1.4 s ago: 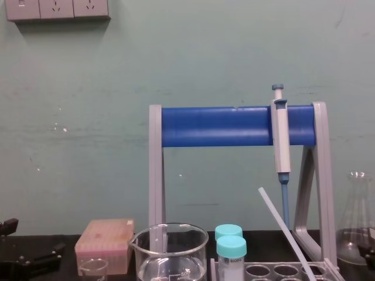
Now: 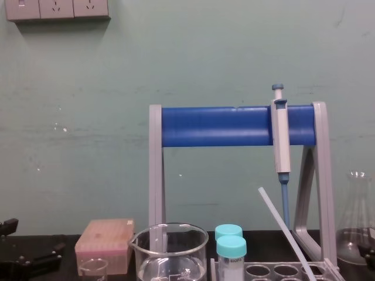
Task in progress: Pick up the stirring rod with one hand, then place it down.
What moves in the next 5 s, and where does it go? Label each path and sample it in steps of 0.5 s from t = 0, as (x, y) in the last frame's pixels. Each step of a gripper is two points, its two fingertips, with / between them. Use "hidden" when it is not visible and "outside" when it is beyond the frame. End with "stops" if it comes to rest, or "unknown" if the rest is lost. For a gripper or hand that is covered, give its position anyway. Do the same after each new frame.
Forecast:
right gripper: (360, 249)/(374, 230) (360, 249)/(374, 230) (360, 249)/(374, 230) (360, 249)/(374, 230) (326, 229)/(352, 204) (292, 214)/(326, 187) (265, 223)/(294, 205) (259, 226)/(288, 212) (258, 227)/(283, 215) (263, 224)/(279, 217) (268, 221)/(277, 216)

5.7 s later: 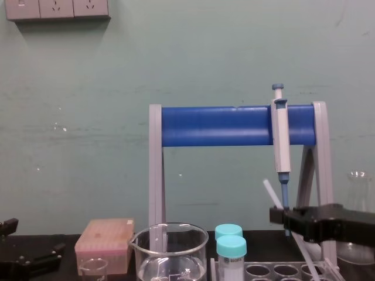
white stirring rod: (303, 251) (305, 188) (324, 135) (329, 146) (333, 156) (338, 167) stops
right gripper: (272, 215)/(278, 213) (277, 143)/(283, 140) (306, 95)/(315, 93) (311, 106)/(319, 103) (315, 116)/(322, 114) (319, 127)/(326, 125) stops

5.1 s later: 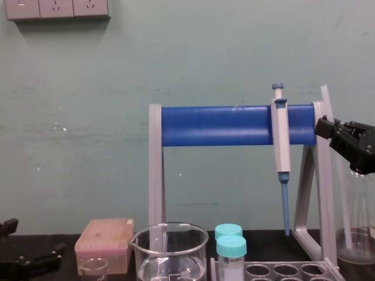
white stirring rod: (338, 167) (338, 167) (338, 167) (338, 167) (332, 172) (325, 178) (317, 184) (312, 201) (307, 220) (302, 240) (300, 245)
right gripper: (319, 127)/(326, 125) (319, 127)/(326, 125) (319, 127)/(326, 125) (319, 127)/(326, 125) (312, 132)/(320, 129) (304, 137)/(312, 135) (296, 143)/(303, 141) (289, 160)/(296, 158) (282, 180)/(288, 178) (275, 200)/(281, 197) (273, 206)/(279, 203)

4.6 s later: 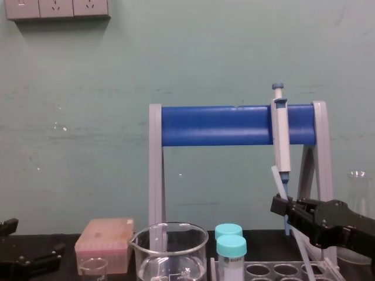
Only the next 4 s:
white stirring rod: (301, 244) (300, 245) (300, 250) (300, 256) stops
right gripper: (274, 204)/(279, 201) (272, 206)/(279, 203) (270, 208)/(279, 203) (263, 212)/(281, 198) (280, 174)/(307, 159) (329, 179)/(355, 167) (353, 207)/(374, 195) (352, 216)/(374, 203) (352, 215)/(374, 203)

